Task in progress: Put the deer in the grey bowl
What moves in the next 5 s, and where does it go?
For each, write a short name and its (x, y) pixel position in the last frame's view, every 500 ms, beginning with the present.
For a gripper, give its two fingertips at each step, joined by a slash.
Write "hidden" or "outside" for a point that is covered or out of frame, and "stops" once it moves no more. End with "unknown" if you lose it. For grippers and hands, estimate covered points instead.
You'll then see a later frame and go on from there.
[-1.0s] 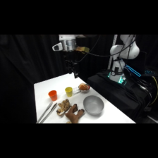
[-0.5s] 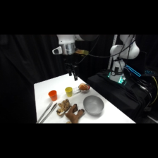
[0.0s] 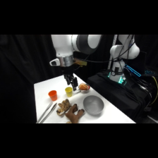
brown plush deer: (74, 117) (74, 117) (74, 117) (74, 117) (74, 117) (74, 117) (73, 117) (73, 117) (72, 116) (69, 114) (70, 107)
robot gripper: (69, 85)/(75, 90) (70, 95)/(76, 101) (72, 105)/(77, 111) (74, 110)/(79, 116) (75, 112)/(81, 119) (76, 113)/(82, 119) (75, 114)/(81, 120) (76, 114)/(79, 118) (76, 114)/(77, 117) (74, 111)/(76, 113) (76, 101)/(78, 104)

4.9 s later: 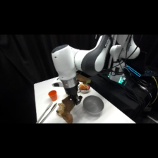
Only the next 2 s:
brown plush deer: (68, 108) (78, 104) (87, 103) (92, 106) (93, 107)
robot gripper: (75, 102)/(77, 104) (84, 98)/(86, 100) (92, 96)/(94, 98) (96, 98)/(98, 100) (95, 97)/(101, 102)

